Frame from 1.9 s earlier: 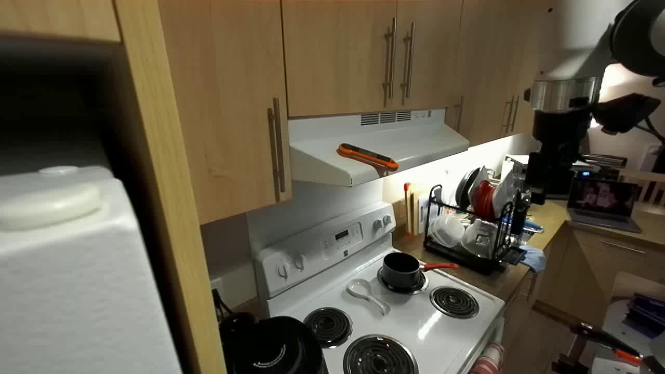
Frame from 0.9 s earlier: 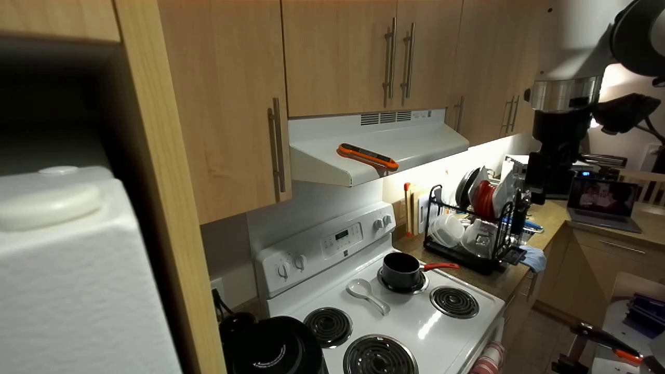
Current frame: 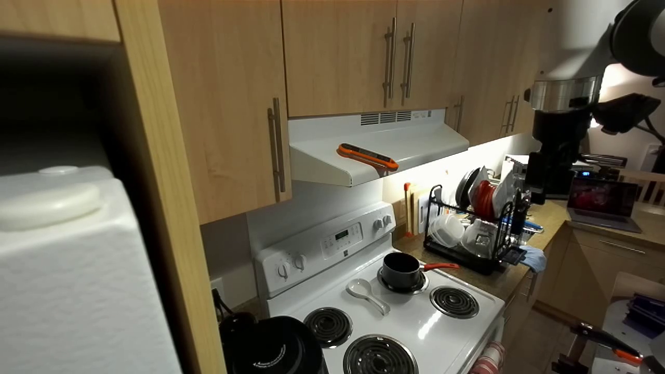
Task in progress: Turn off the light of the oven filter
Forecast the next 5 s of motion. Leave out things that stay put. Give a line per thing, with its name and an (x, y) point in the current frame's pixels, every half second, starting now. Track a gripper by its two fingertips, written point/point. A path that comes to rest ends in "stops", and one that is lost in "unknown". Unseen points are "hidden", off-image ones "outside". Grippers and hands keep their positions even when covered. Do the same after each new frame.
gripper: (558, 186)/(537, 201) (556, 183)/(534, 198) (542, 179)/(519, 193) (526, 167)/(500, 178) (516, 153)/(489, 162) (510, 145)/(483, 152) (495, 143)/(469, 150) (486, 142)/(460, 148) (486, 142)/(460, 148) (486, 139)/(460, 144) (480, 132)/(455, 134)

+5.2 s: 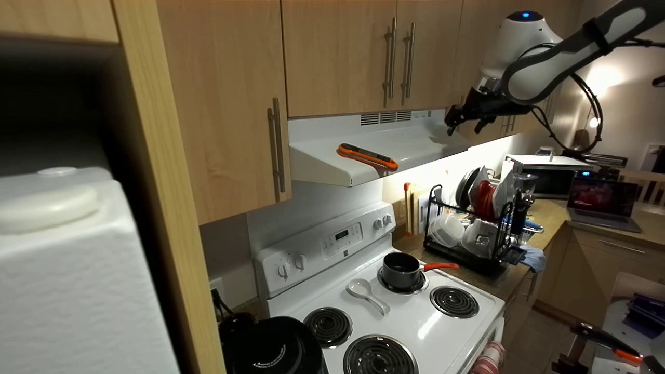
gripper: (476, 132)/(450, 134) (467, 127)/(442, 128) (457, 121)/(433, 121) (448, 122)/(431, 122) (444, 123)/(438, 123) (448, 122)/(448, 122) (451, 123)/(450, 123) (450, 119)/(450, 119) (448, 116)/(447, 116) stops

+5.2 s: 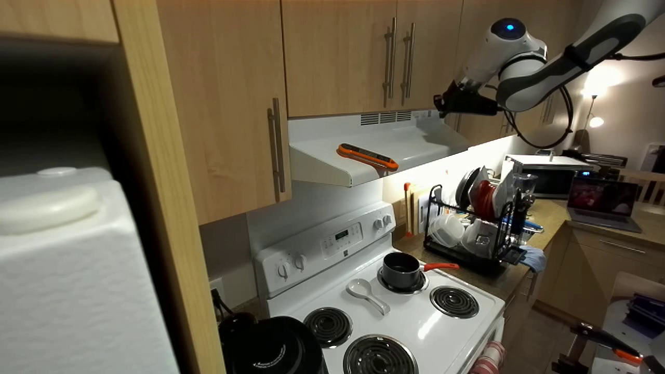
gripper: (442, 116)/(442, 116) (431, 115)/(431, 115) (423, 114)/(423, 114) (426, 115)/(425, 114) (423, 117)/(422, 116) (417, 125)/(417, 125) (425, 122)/(425, 122) (443, 116)/(443, 116) (447, 115)/(447, 115) (439, 116)/(439, 115) (431, 115)/(431, 115)

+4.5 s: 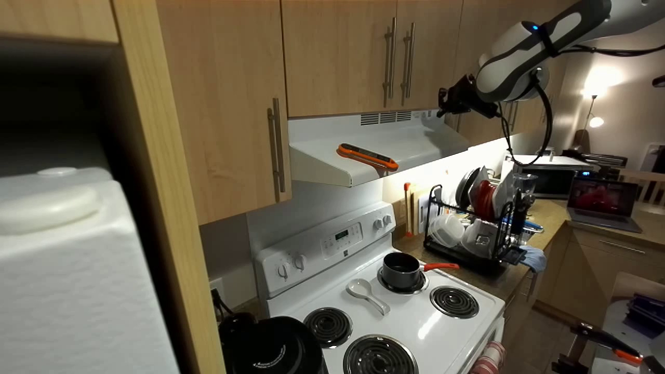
gripper: (439, 116)/(438, 115) (431, 115)/(431, 115) (427, 117)/(426, 117) (424, 118)/(424, 118) (421, 117)/(421, 117) stops

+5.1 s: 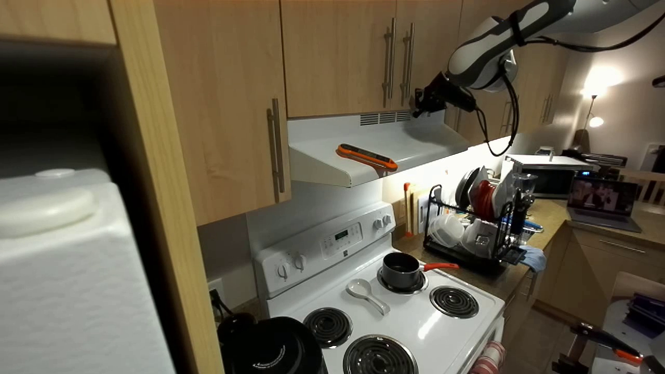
gripper: (415, 116)/(415, 116) (415, 122)/(415, 122) (440, 123)/(439, 123) (455, 124)/(455, 124) (463, 127)/(463, 127) (468, 126)/(468, 126) (471, 129)/(471, 129) (480, 140)/(480, 140) (492, 149)/(492, 149) (502, 152)/(496, 152) (502, 149)/(491, 150)

